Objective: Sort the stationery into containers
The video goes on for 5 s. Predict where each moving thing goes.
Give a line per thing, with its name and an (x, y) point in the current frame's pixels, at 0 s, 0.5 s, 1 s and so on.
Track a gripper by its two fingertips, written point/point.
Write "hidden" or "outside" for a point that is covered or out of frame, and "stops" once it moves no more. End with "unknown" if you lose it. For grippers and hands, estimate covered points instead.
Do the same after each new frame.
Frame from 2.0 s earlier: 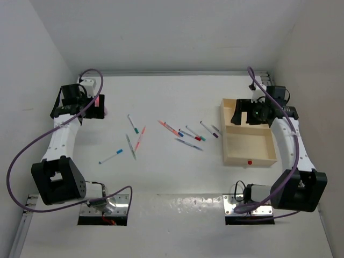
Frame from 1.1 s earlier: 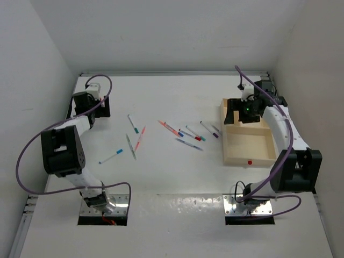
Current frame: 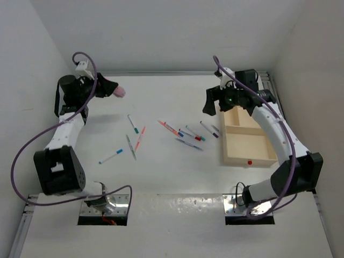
pink-capped tube: (114, 89) (139, 86) (147, 88) (150, 89) (155, 94) (166, 106) (172, 117) (176, 124) (175, 124) (173, 118) (165, 97)
robot's left gripper: (111, 83)/(118, 84) (140, 80)/(143, 80) (151, 85)/(154, 85) (153, 87)/(155, 87) (152, 90)/(157, 90) (135, 75)/(143, 82) (163, 114)/(164, 130) (162, 124)/(164, 140) (169, 127)/(169, 135) (168, 122)/(169, 130) (160, 95)/(164, 100)
robot's right gripper: (204, 110)/(218, 104) (166, 106)/(178, 88) (155, 105)/(167, 88) (156, 103)/(163, 93) (159, 107)/(165, 97) (180, 118)/(184, 107) (181, 126)/(181, 114) (179, 129)/(177, 118) (178, 132)/(176, 120) (178, 130)/(180, 111) (191, 86)/(207, 75)

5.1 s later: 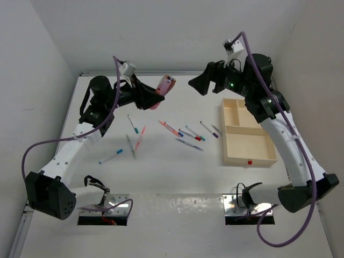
pink-capped tube: (163, 92) (163, 93) (183, 87) (202, 81) (228, 90) (233, 101) (233, 110) (232, 116) stops
robot's left gripper: (160, 92)/(164, 97) (162, 94)/(166, 97) (165, 95)/(169, 97) (151, 83)/(163, 91) (137, 99)/(151, 106) (136, 100)/(150, 107) (133, 103)/(148, 109) (131, 105)/(146, 110) (129, 104)/(144, 110) (112, 123)/(125, 132) (111, 146)/(116, 153)
robot's right gripper: (189, 81)/(204, 75) (168, 87)/(177, 89) (163, 88)/(168, 89) (196, 76)/(203, 77) (223, 87)/(232, 84) (229, 96)/(237, 93) (229, 105)/(237, 103) (227, 111)/(236, 109) (222, 96)/(234, 93) (217, 118)/(234, 112) (212, 127)/(225, 122)

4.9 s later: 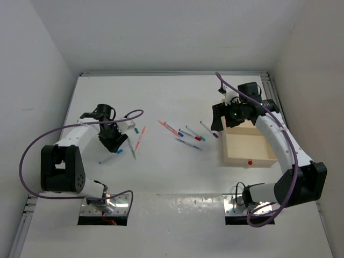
light-blue-capped marker: (111, 156) (111, 156) (115, 147) (139, 109) (146, 105) (151, 104) (160, 103) (211, 99) (248, 109) (249, 119) (243, 120)
robot's left gripper: (110, 144)/(116, 152) (112, 151)/(117, 156) (115, 150)/(117, 151) (137, 102)/(139, 103) (150, 97)/(151, 97) (152, 96)/(153, 96) (149, 98)/(153, 99) (120, 89)/(133, 93) (117, 101)/(129, 110) (121, 98)/(126, 113) (132, 108)/(129, 118)
robot's right gripper: (212, 128)/(225, 123) (213, 124)/(226, 120) (211, 121)/(223, 119) (191, 111)/(200, 108) (163, 111)/(170, 106) (151, 111)/(157, 106) (154, 108)/(154, 107) (225, 93)/(226, 93) (246, 112)/(248, 112) (248, 122)/(250, 122) (243, 122)/(254, 123)

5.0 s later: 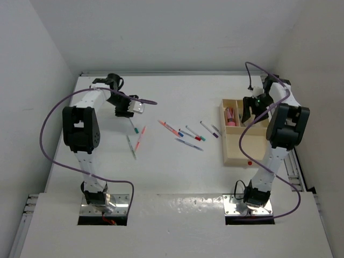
teal-capped marker: (133, 124) (133, 124) (133, 124) (145, 97) (174, 89) (179, 85) (182, 87) (211, 84) (256, 100) (252, 111) (249, 118)
orange highlighter pen: (140, 139) (140, 139) (140, 139) (146, 141) (154, 143) (162, 145) (169, 147) stops
robot's left gripper: (133, 108)/(130, 118) (137, 119)/(133, 125) (133, 125)/(131, 127) (139, 108)/(139, 110) (174, 90)/(174, 92) (180, 84)/(181, 85) (183, 89)/(183, 90) (179, 83)/(184, 92) (152, 86)/(167, 95) (148, 95)/(160, 107) (165, 110)/(167, 116)
robot's right gripper: (243, 122)/(253, 123) (236, 110)/(246, 112) (233, 106)/(242, 109) (227, 90)/(236, 91) (193, 78)/(202, 74) (178, 84)/(182, 80) (178, 78)/(181, 77) (188, 79)/(188, 78) (252, 89)/(254, 89) (247, 105)/(249, 105) (243, 112)/(251, 112)

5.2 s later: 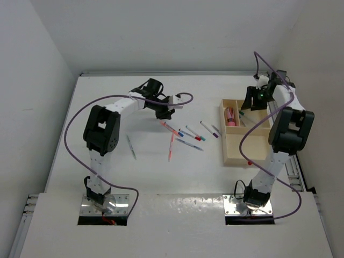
orange highlighter pen: (169, 128) (169, 128) (169, 128) (171, 128) (171, 127) (171, 127) (172, 126) (172, 125) (171, 125) (168, 131) (165, 137)
robot's left gripper: (171, 115)/(171, 119) (173, 122)/(172, 126) (174, 126)/(173, 130) (175, 125)/(174, 129) (177, 121)/(175, 126) (176, 124)/(174, 129) (177, 123)/(175, 129) (179, 120)/(177, 127) (178, 122)/(176, 127) (177, 122)/(176, 126) (170, 133)/(167, 142)
robot's right gripper: (242, 109)/(250, 109) (241, 97)/(249, 99) (243, 98)/(250, 101) (242, 100)/(248, 103) (241, 101)/(247, 104) (240, 103)/(246, 106) stops

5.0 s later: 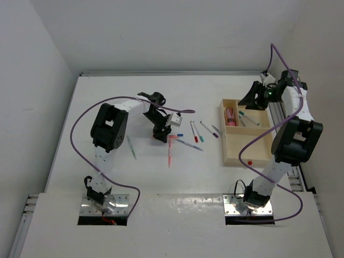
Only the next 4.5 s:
dark-blue-capped marker: (171, 135) (171, 135) (171, 135) (173, 123) (176, 107) (179, 91) (181, 87) (200, 85) (236, 98) (247, 112)
robot's left gripper: (169, 134)/(167, 143) (177, 125)/(177, 133) (184, 129)/(185, 136) (183, 131)/(183, 135) (183, 123)/(184, 125) (179, 77)/(180, 78) (185, 70)/(185, 70) (181, 70)/(186, 71) (166, 83)/(181, 90) (165, 90)/(181, 97)
robot's right gripper: (239, 104)/(245, 108) (237, 107)/(243, 111) (238, 107)/(244, 110) (238, 108)/(244, 111) (233, 104)/(239, 105) (217, 97)/(226, 97) (180, 96)/(188, 94) (187, 89)/(188, 89) (242, 102)/(244, 102) (245, 118)/(247, 118)

